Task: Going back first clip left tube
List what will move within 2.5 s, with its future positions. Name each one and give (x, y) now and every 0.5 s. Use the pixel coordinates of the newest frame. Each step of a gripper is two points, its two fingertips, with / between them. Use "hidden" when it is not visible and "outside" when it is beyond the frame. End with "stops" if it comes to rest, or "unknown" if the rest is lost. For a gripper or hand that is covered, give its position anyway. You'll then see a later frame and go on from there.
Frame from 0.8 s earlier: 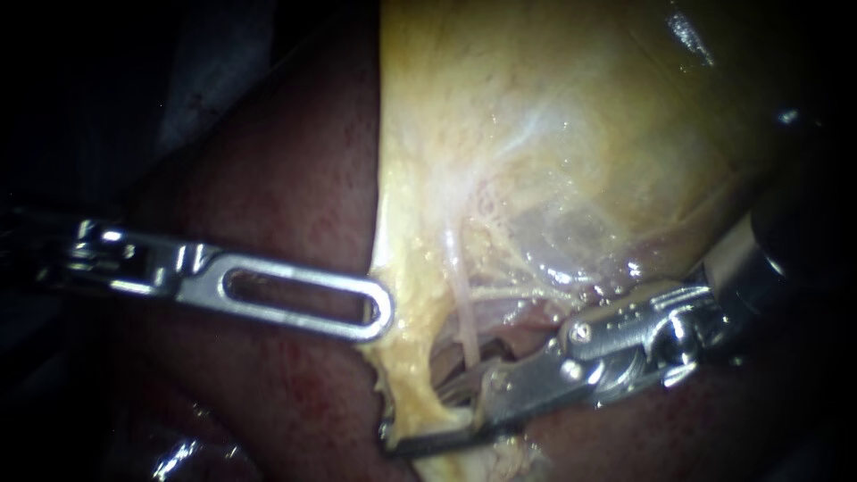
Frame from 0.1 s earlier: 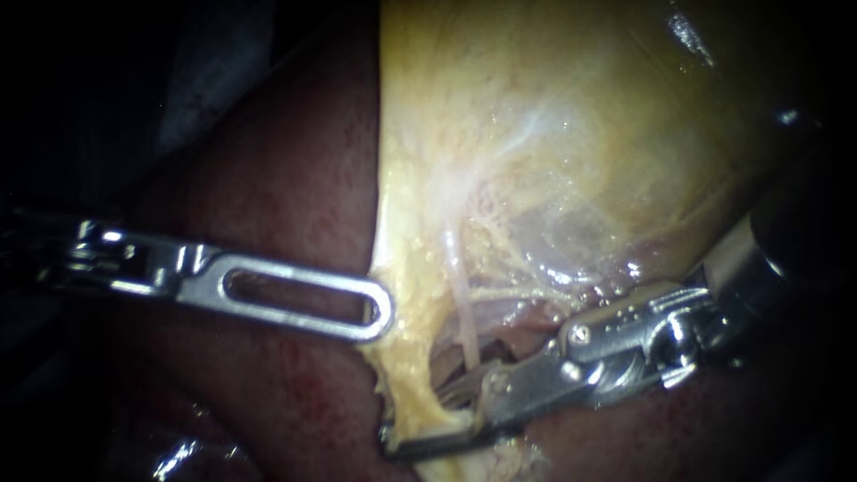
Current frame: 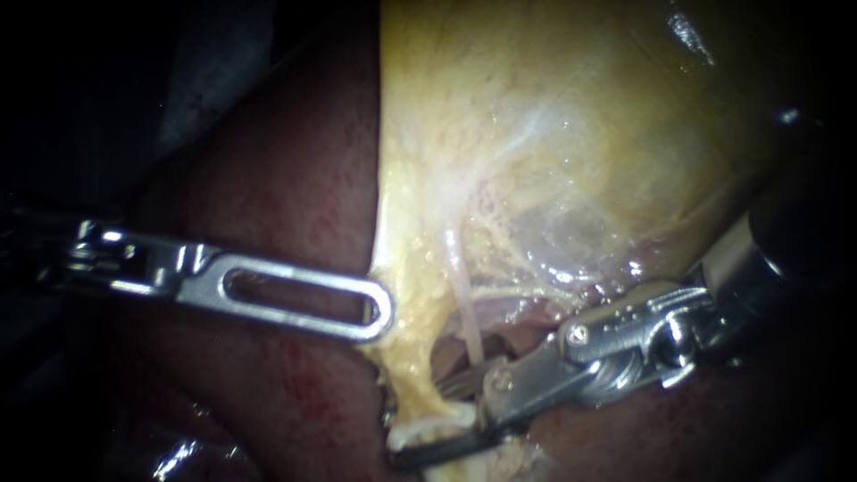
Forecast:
white surgical clip: (433, 426) (438, 419) (437, 418) (441, 420) (450, 424) (455, 427)
yellowish tissue tube: (411, 363) (415, 361) (415, 360) (422, 360) (440, 361) (452, 362)
left gripper: (394, 312)/(387, 317) (394, 312)/(387, 317) (391, 305)/(384, 312) (400, 305)/(393, 312) (425, 300)/(416, 306) (441, 297)/(431, 303)
right gripper: (387, 402)/(394, 461) (404, 374)/(406, 457) (465, 335)/(478, 420) (533, 271)/(550, 358) (561, 245)/(580, 334) (562, 245)/(582, 336)

